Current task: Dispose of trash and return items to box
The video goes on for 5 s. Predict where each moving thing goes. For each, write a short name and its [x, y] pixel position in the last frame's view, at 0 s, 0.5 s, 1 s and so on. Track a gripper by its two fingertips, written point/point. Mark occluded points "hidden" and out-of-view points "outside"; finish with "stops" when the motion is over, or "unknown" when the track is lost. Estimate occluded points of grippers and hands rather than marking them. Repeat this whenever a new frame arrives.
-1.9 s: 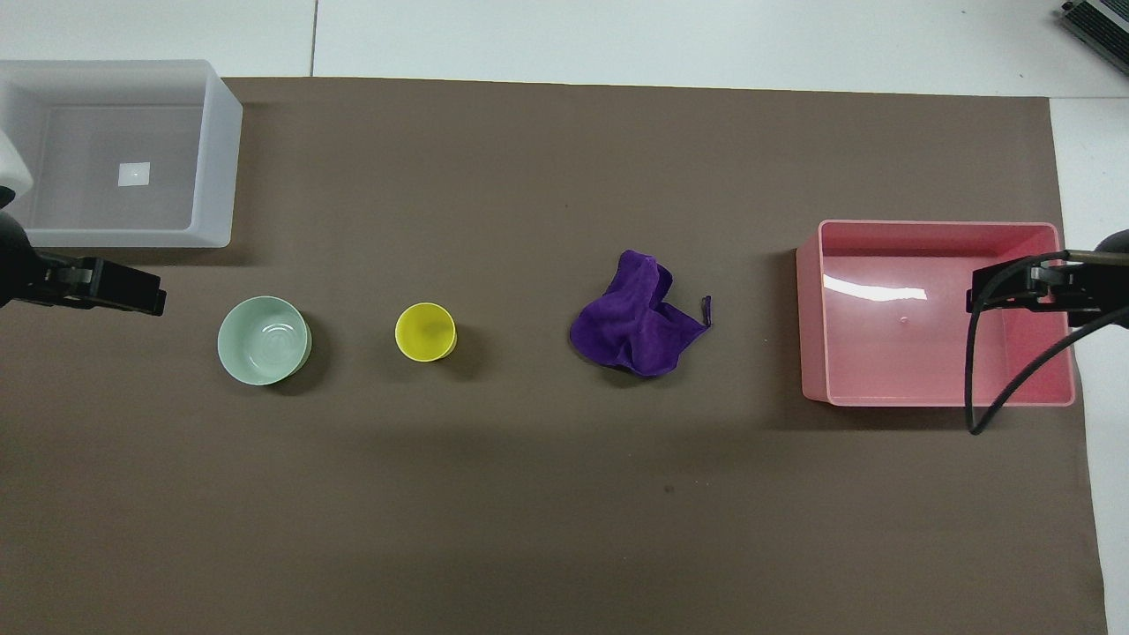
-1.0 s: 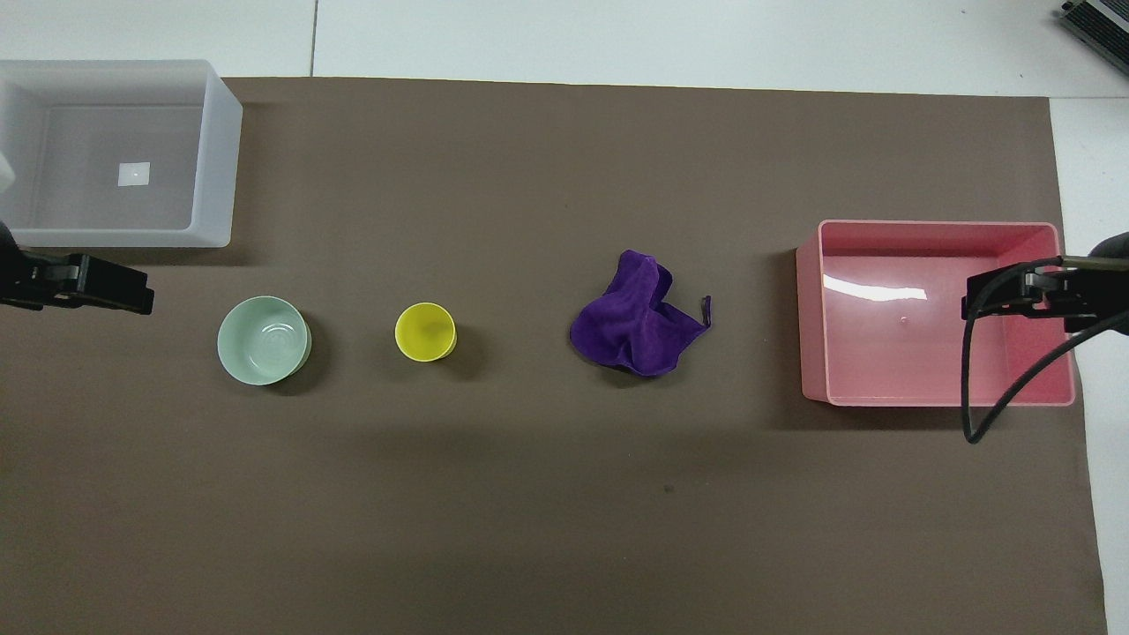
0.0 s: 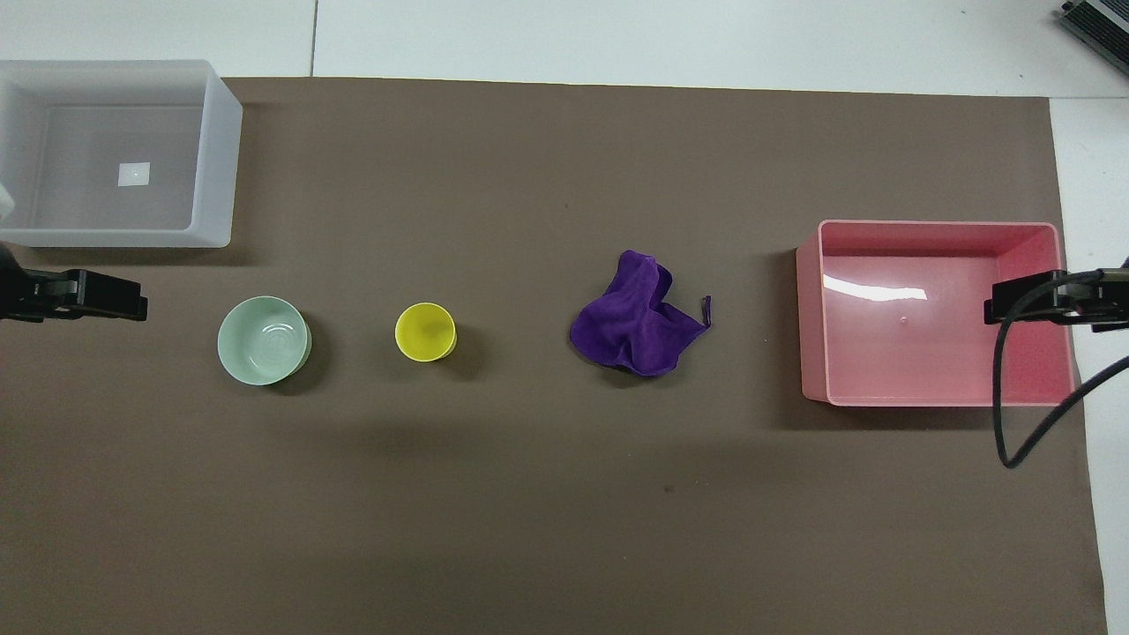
pale green bowl: [265, 340] [265, 340] [265, 340] [265, 340] [266, 340] [272, 339] [252, 315] [204, 263] [137, 183] [127, 155] [130, 147]
purple cloth: [637, 319] [637, 319] [637, 319] [637, 319] [637, 320] [636, 322] [650, 322] [690, 315] [830, 293] [913, 297] [938, 337]
robot's left gripper: [134, 306]/[39, 309] [168, 309]/[81, 313] [211, 317]/[137, 323] [246, 332]/[179, 338] [261, 335]/[199, 341] [251, 344]/[230, 346] [224, 324]/[222, 324] [144, 250]/[142, 251] [86, 187]/[84, 187] [96, 157]/[94, 157] [95, 158]/[93, 159]
robot's right gripper: [1100, 314]/[997, 307] [989, 288]/[894, 287] [860, 260]/[777, 259] [748, 252]/[677, 250] [683, 281]/[619, 281] [653, 316]/[619, 314] [645, 320]/[640, 320] [711, 300]/[706, 299] [864, 280]/[858, 279] [952, 302]/[946, 301] [952, 330]/[946, 329]

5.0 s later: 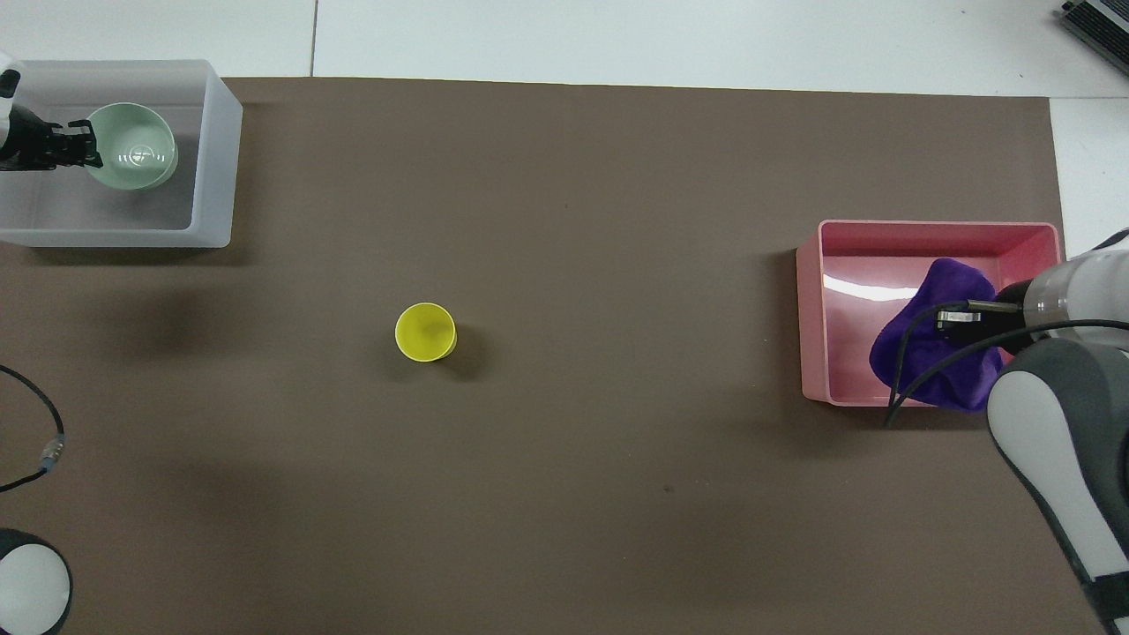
yellow cup: [425, 332] [425, 332] [425, 332] [425, 332] [425, 332] [425, 332] [427, 332] [416, 312] [317, 242] [179, 150] [103, 125]
purple cloth: [940, 340] [932, 321] [907, 319] [893, 323] stops
robot's left gripper: [95, 160]/[93, 160] [108, 159]/[83, 168] [93, 121]/[26, 133] [188, 173]/[114, 173] [360, 242]/[293, 235] [420, 313]/[357, 301] [419, 327]/[385, 324] [403, 317]/[401, 317] [296, 244]/[294, 244] [152, 154]/[150, 155] [73, 128]/[71, 128]
robot's right gripper: [951, 332]/[946, 331] [940, 311]/[934, 310] [917, 312]/[908, 310] [943, 314]/[885, 305] [987, 296]/[915, 285] [1054, 290]/[969, 278] outside/[1036, 278] outside/[1062, 289] outside/[1059, 291] outside/[1054, 293] outside/[1050, 295]

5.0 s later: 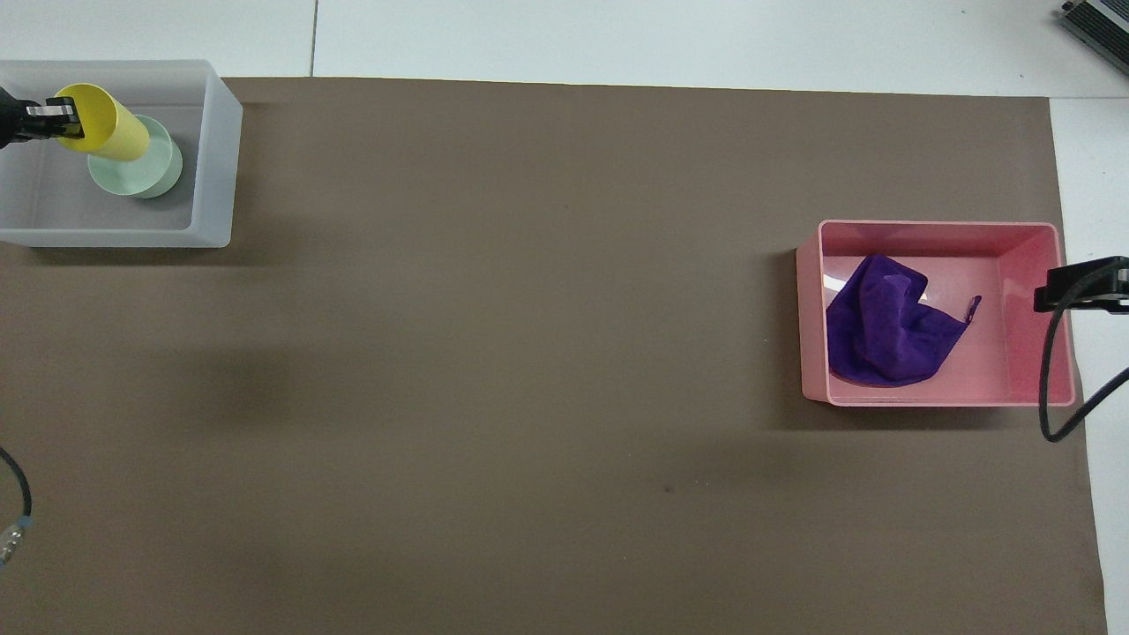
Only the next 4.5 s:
yellow cup: [102, 123] [108, 151] [114, 157] [127, 161] stops
robot's left gripper: [74, 128]/[72, 128] [83, 154]/[81, 155] [97, 165]/[95, 166] [119, 166]/[96, 170] [115, 139]/[48, 145] [162, 179]/[84, 174] [152, 219]/[64, 213] [118, 229]/[23, 222] [123, 270]/[28, 260] [119, 277]/[23, 268]
robot's right gripper: outside/[1051, 295] outside/[1049, 297] outside/[1045, 301] outside/[1029, 307] outside/[1030, 316] stops

